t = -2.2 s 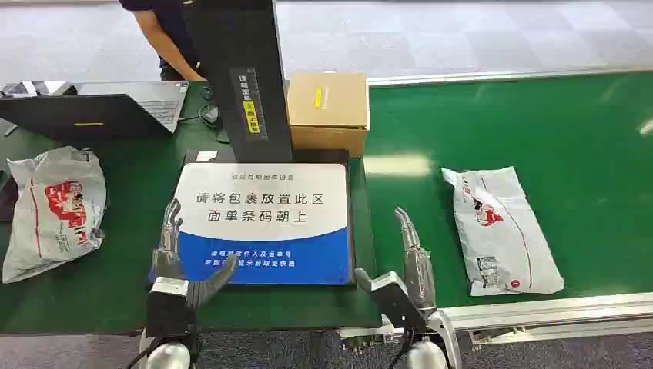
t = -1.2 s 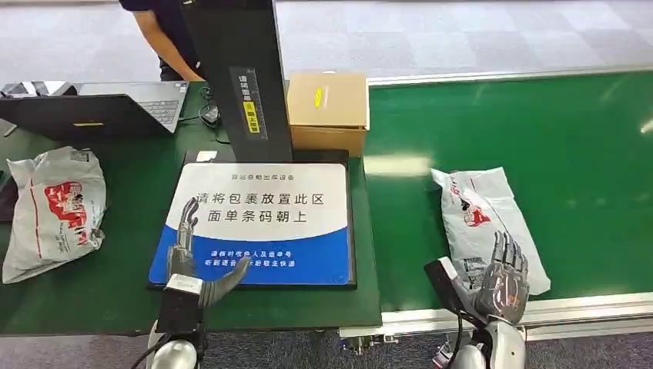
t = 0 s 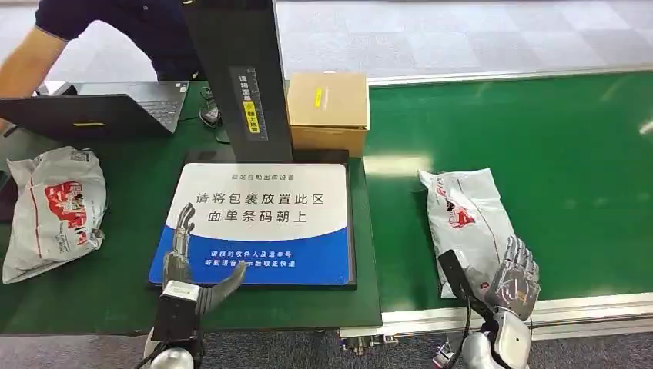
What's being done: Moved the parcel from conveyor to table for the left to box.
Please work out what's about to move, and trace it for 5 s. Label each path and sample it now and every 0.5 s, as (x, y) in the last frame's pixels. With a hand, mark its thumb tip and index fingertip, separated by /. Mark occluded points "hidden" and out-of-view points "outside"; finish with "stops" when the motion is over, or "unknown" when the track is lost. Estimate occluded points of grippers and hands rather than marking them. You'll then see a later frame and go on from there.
white plastic parcel with red print: (472, 233) (467, 233) (462, 233) (459, 232) (459, 230) (454, 226) (427, 213) (370, 200) (322, 190) (312, 195) (302, 199)
left robot hand: (243, 263)/(191, 204) (242, 263)/(189, 205) (240, 264)/(186, 206) (240, 261)/(186, 202) (242, 260)/(187, 201) (243, 260)/(188, 200) (242, 258)/(188, 199) (238, 257)/(181, 200) (233, 258)/(173, 202) (226, 263)/(164, 210) (219, 268)/(154, 217)
right robot hand: (465, 270)/(511, 237) (464, 269)/(510, 235) (461, 269)/(505, 234) (461, 269)/(494, 246) (462, 269)/(482, 256) (463, 264)/(481, 250) (452, 249)/(468, 231) (406, 237)/(422, 212) (367, 228)/(382, 197) (356, 224)/(367, 193) (345, 221)/(352, 189)
person's right hand: (8, 127)/(0, 135) (8, 127)/(0, 135) (8, 127)/(0, 135) (61, 77)/(60, 87) (168, 46)/(168, 57) (198, 77)/(194, 86) stops

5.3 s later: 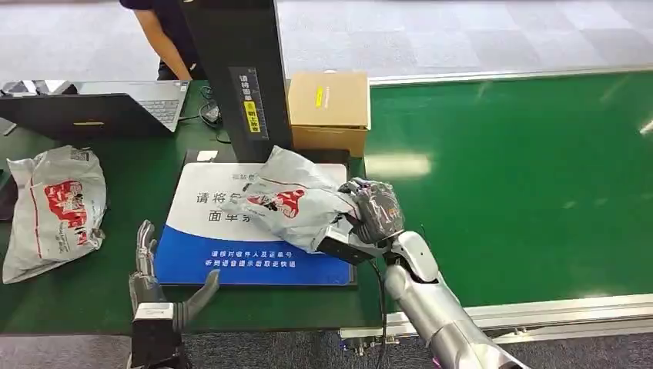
white plastic parcel with red print: (296, 202) (287, 214) (278, 220) (280, 221) (281, 224) (283, 230) stops
left robot hand: (215, 271)/(148, 221) (218, 271)/(152, 219) (221, 271)/(157, 216) (225, 263)/(160, 208) (224, 263)/(161, 208) (220, 263)/(157, 210) (220, 265)/(156, 209) (240, 268)/(186, 198) (262, 264)/(230, 185) (277, 258)/(268, 180) (280, 250)/(289, 186)
right robot hand: (339, 219)/(343, 187) (333, 229)/(333, 198) (326, 230)/(322, 194) (320, 245)/(324, 176) (310, 255)/(322, 180) (316, 246)/(339, 168) (335, 236)/(379, 158) (353, 240)/(409, 164) (370, 252)/(433, 180) (386, 267)/(453, 198) (399, 283)/(469, 216)
person's right hand: (193, 76)/(189, 85) (193, 76)/(189, 85) (163, 12)/(171, 24) (159, 8)/(145, 1) (160, 12)/(146, 1) (161, 12)/(148, 1) (161, 8)/(149, 0) (161, 4)/(150, 0) (164, 3)/(155, 0) (173, 20)/(168, 20) (193, 61)/(194, 71)
person's left hand: outside outside outside outside outside outside outside (171, 2)/(175, 0) (170, 3)/(173, 0) (177, 19)/(179, 20) (196, 60)/(197, 69)

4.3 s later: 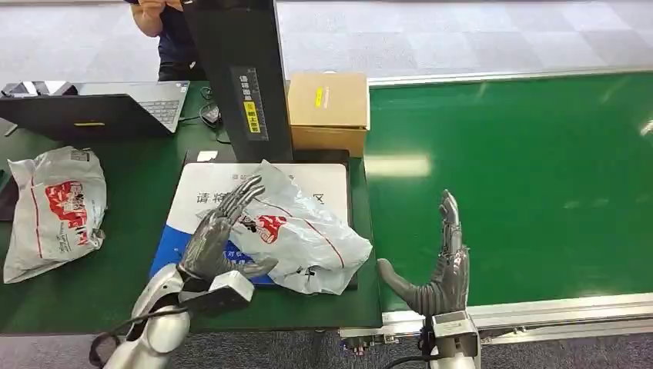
white plastic parcel with red print: (286, 230) (286, 230) (280, 226) (269, 218) (240, 195) (174, 163) (101, 146) (103, 171) (105, 196) stops
left robot hand: (276, 261)/(259, 177) (278, 253)/(280, 183) (272, 240)/(281, 195) (256, 228)/(261, 197) (222, 209)/(215, 179) (147, 186)/(129, 160) (70, 165)/(42, 145) (96, 155)/(50, 129) (121, 146)/(58, 114) (166, 159)/(115, 112) (205, 209)/(161, 152)
right robot hand: (381, 261)/(446, 191) (394, 277)/(463, 209) (400, 283)/(471, 216) (399, 285)/(466, 218) (396, 285)/(461, 218) (391, 284)/(455, 218) (380, 282)/(445, 217) (373, 282)/(436, 216) (366, 281)/(426, 215) (364, 283)/(421, 216) (359, 283)/(411, 215)
person's right hand: (165, 3)/(158, 0) (185, 45)/(184, 51) (196, 73)/(193, 82) (194, 78)/(190, 86) (194, 78)/(190, 86) (195, 77)/(191, 86) (190, 68)/(187, 77) (174, 40)/(175, 50) (159, 13)/(163, 23) (154, 34)/(153, 47) (152, 66)/(142, 77)
person's left hand: (169, 3)/(171, 0) (188, 44)/(190, 49) outside outside outside outside outside outside outside outside outside

